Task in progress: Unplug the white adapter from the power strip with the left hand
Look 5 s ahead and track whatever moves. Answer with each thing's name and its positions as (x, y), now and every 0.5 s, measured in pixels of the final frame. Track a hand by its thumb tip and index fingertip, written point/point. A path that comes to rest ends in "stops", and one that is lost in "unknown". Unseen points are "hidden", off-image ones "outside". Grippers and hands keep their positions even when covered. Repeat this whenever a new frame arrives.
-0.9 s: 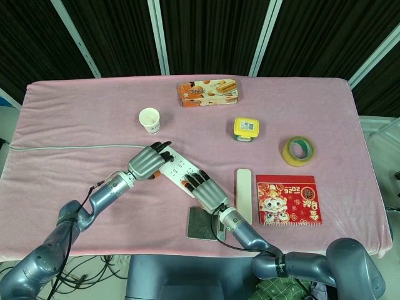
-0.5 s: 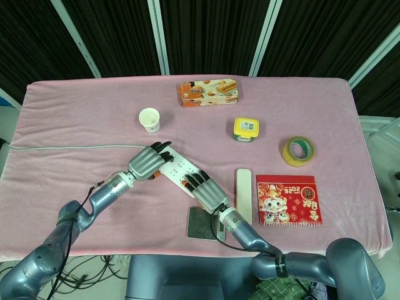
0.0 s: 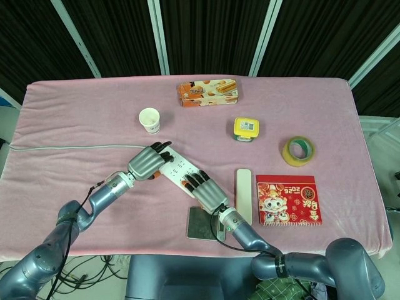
white power adapter: (164, 164) (164, 164) (164, 164) (164, 163) (164, 162) (164, 160) (164, 159) (163, 157) (161, 154) (161, 149) (140, 156)
left robot hand: (159, 172)/(173, 160) (159, 172)/(173, 160) (159, 172)/(172, 161) (159, 172)/(172, 160) (159, 171)/(172, 158) (159, 170)/(173, 157) (159, 169)/(172, 156) (159, 167)/(171, 153) (157, 163)/(169, 149) (159, 158)/(170, 143) (138, 166)/(149, 150)
right robot hand: (199, 204)/(182, 181) (199, 204)/(182, 181) (199, 204)/(182, 181) (199, 204)/(182, 181) (199, 204)/(182, 181) (199, 204)/(182, 181) (199, 204)/(182, 181) (199, 204)/(183, 181) (199, 204)/(183, 182) (199, 204)/(183, 182) (207, 189)/(196, 169)

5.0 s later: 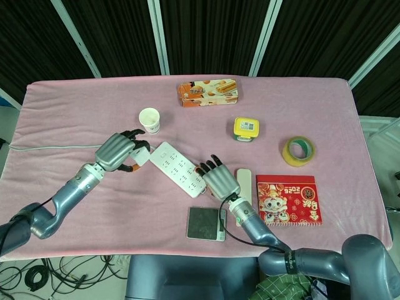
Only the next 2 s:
white power adapter: (140, 156) (111, 175) (94, 188) (90, 192) (89, 193)
left robot hand: (138, 166)/(149, 150) (110, 186)/(119, 169) (97, 195)/(106, 167) (78, 204)/(82, 166) (61, 212)/(57, 171)
right robot hand: (207, 189)/(196, 169) (242, 172)/(232, 151) (285, 166)/(278, 137) (314, 187)/(312, 153) (324, 209)/(324, 174)

